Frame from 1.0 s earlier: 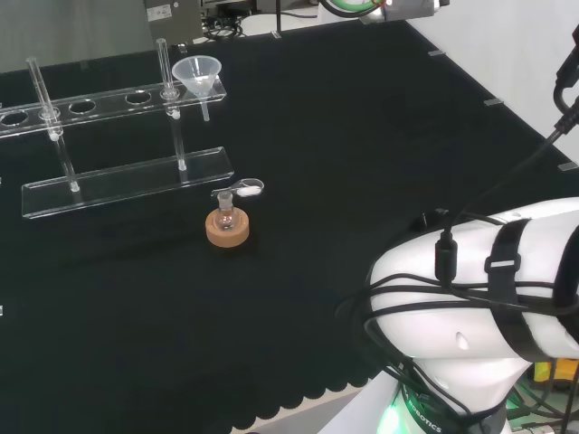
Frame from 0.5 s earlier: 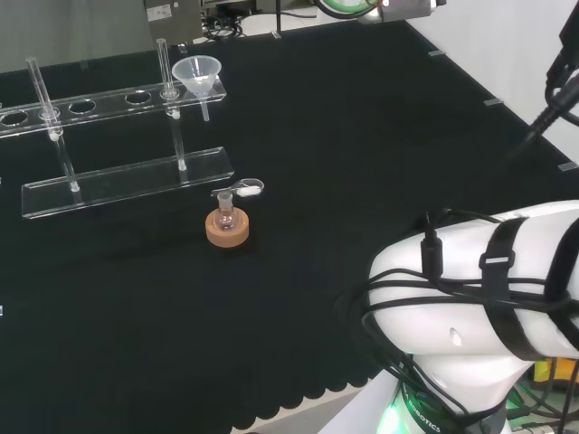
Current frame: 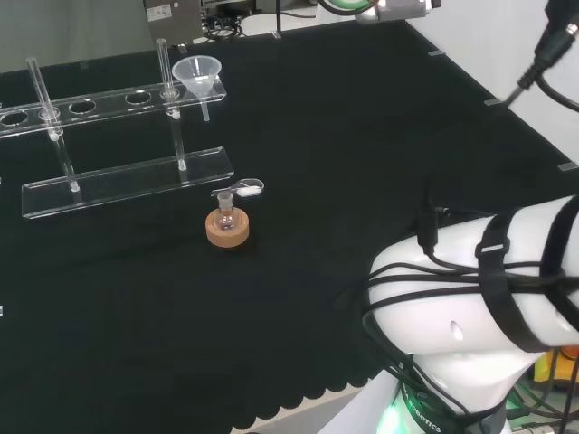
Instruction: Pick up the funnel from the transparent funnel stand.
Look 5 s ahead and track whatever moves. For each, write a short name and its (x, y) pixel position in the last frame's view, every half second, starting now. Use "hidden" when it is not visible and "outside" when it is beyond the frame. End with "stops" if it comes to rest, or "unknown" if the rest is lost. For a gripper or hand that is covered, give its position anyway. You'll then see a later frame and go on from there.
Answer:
robot's hand: outside outside outside outside outside (204, 23) (197, 40) (192, 51) (187, 66) stops

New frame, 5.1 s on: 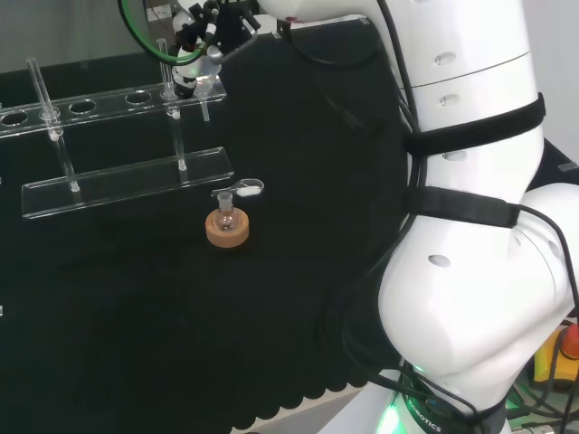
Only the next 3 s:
translucent plastic funnel: (198, 79) (198, 79) (198, 79) (198, 79) (198, 79) (197, 77) (197, 60)
robot's hand: (186, 68) (188, 71) (191, 70) (197, 72) (201, 73) (207, 76) (206, 56)

